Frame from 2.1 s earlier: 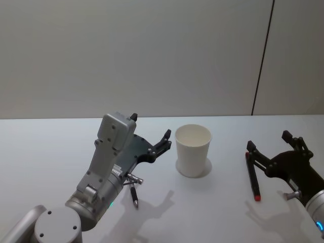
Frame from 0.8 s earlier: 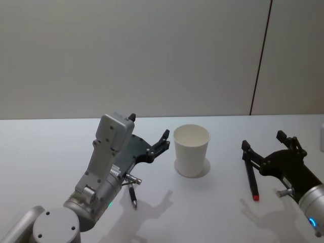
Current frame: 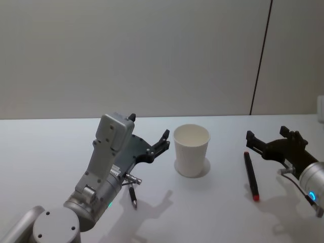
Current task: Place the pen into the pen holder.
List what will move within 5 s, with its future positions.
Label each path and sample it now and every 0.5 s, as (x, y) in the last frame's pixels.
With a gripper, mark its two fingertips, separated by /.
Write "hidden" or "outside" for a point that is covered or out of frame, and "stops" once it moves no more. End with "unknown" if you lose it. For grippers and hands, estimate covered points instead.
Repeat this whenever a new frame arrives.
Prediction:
robot's right gripper: (249, 135)/(282, 129) (249, 138)/(281, 134) (249, 141)/(280, 140) (246, 141)/(276, 141) (244, 142)/(274, 143) (243, 147)/(272, 149) (242, 153)/(271, 154) (239, 156)/(268, 157) (236, 157)/(264, 155) (233, 157)/(261, 155) (230, 158)/(258, 156)

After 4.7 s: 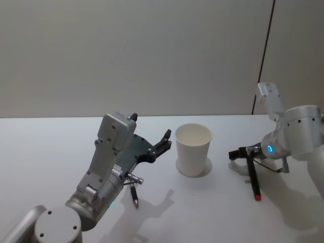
black marker with red ends: (252, 176) (252, 176) (250, 176) (249, 177) (250, 177) (252, 174) (255, 170) (258, 162) (258, 145) (253, 128) (249, 113)
robot's right gripper: (232, 157)/(260, 155) (229, 158)/(256, 156) (230, 160)/(252, 157) (228, 163)/(248, 160) (230, 164)/(247, 161) (238, 163)/(248, 162) (244, 160)/(249, 159) (246, 149)/(251, 148) (246, 131)/(251, 129) (243, 112)/(249, 110) (239, 96)/(245, 93)

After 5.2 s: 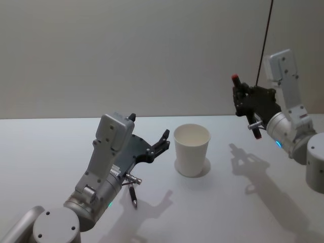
black marker with red ends: (247, 107) (234, 94) (218, 89) (209, 93) (200, 98) (195, 103) (192, 108) (190, 115) (186, 136) (185, 140) (185, 140)
robot's right gripper: (237, 90)/(243, 87) (225, 78)/(231, 75) (209, 74)/(215, 71) (200, 77)/(206, 74) (193, 82)/(198, 79) (188, 87)/(194, 85) (187, 93)/(192, 90) (184, 96)/(190, 93) (178, 99)/(191, 92) (173, 102)/(199, 88) (181, 99)/(209, 85)

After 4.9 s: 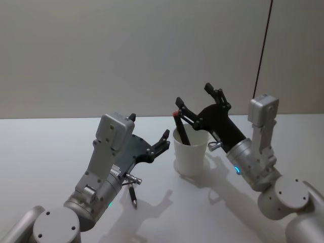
robot's left gripper: (133, 117)/(165, 133) (133, 117)/(165, 133) (133, 117)/(165, 133) (133, 117)/(165, 133) (133, 117)/(165, 133) (133, 117)/(165, 133) (133, 117)/(165, 133) (128, 119)/(159, 136) (119, 127)/(150, 141) (113, 141)/(144, 153) (110, 154)/(140, 165)
robot's right gripper: (178, 100)/(206, 86) (196, 99)/(225, 85) (217, 106)/(247, 93) (240, 121)/(271, 109) (257, 134)/(290, 124) (266, 140)/(299, 129) (268, 141)/(302, 131) stops

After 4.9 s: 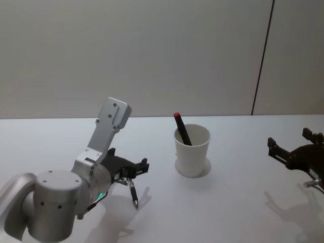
black and silver ballpoint pen: (130, 186) (130, 186) (130, 186) (128, 187) (127, 188) (127, 188) (127, 188) (126, 186) (124, 184) (121, 181) (116, 178)
robot's left gripper: (111, 152)/(141, 163) (103, 167)/(134, 177) (99, 175)/(129, 184) (101, 175)/(131, 184) (103, 177)/(133, 186) (105, 177)/(136, 186) (104, 179)/(135, 187) (105, 182)/(133, 190) (111, 187)/(126, 191) (114, 191)/(119, 192) (110, 187)/(115, 188)

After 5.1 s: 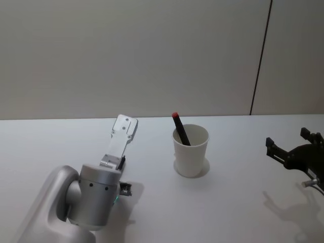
black and silver ballpoint pen: (115, 178) (117, 158) (118, 138) (119, 117) (134, 106) (152, 102) (174, 105) (195, 111) (213, 113) (229, 115) (242, 116)
robot's left gripper: (109, 184)/(114, 185) (102, 165)/(107, 167) (101, 147)/(106, 149) (107, 130)/(112, 132) (119, 119)/(124, 122) (136, 115)/(141, 118) (161, 119)/(164, 122) (180, 125)/(183, 128) (195, 129)/(199, 132) (213, 129)/(216, 133) (226, 127)/(229, 131)

